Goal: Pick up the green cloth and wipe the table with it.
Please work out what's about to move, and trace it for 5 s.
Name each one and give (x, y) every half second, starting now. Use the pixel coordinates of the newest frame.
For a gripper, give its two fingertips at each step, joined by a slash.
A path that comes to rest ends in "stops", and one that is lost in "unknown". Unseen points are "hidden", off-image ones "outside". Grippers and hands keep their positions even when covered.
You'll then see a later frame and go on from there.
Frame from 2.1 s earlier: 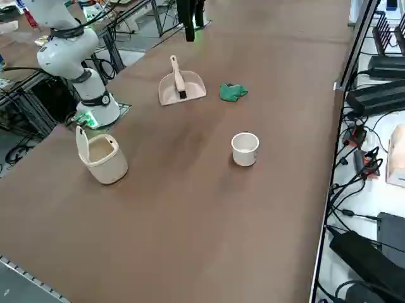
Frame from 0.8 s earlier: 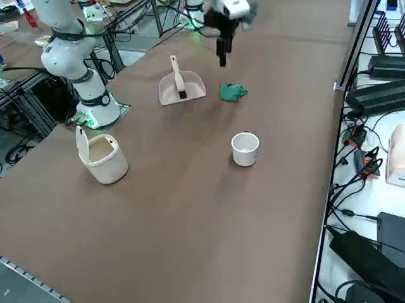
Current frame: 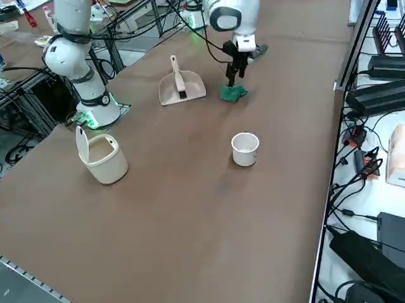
green cloth: (233, 92) (233, 92) (233, 92) (229, 94) (222, 98) (209, 110) (199, 127) (189, 144) (191, 142) (197, 133) (197, 132)
gripper: (231, 86)/(242, 77) (233, 92)/(244, 84) (232, 95)/(242, 89) (234, 95)/(236, 93) (227, 95)/(228, 95) (211, 109)/(212, 108) (191, 131)/(191, 130) (190, 149)/(190, 147) (206, 131)/(207, 130) (217, 118)/(217, 117) (199, 135)/(200, 134)

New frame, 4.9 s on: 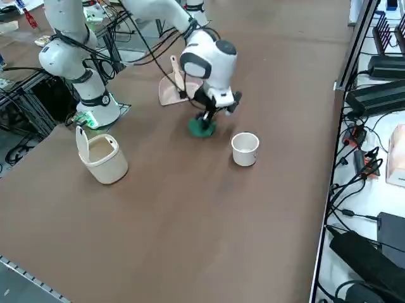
green cloth: (202, 126) (182, 149) (195, 137) (218, 113) (215, 118) (203, 132) (205, 129) (220, 110) (228, 98) (230, 95) (231, 92)
gripper: (205, 128)/(206, 127) (184, 152)/(184, 151) (199, 135)/(199, 134) (223, 110)/(224, 109) (225, 112)/(226, 111) (207, 134)/(207, 133) (207, 132)/(207, 131) (226, 106)/(227, 105) (232, 93)/(233, 92) (231, 88)/(232, 87) (234, 90)/(236, 88)

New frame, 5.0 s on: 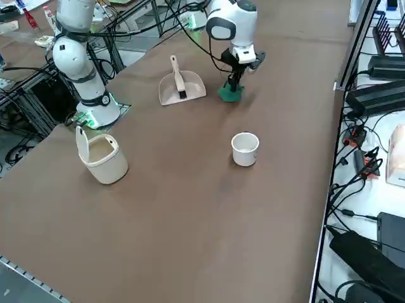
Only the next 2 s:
gripper: (234, 90)/(236, 88) (234, 93)/(241, 83) (238, 74)/(246, 62) (228, 63)/(236, 50) (212, 57)/(223, 42)

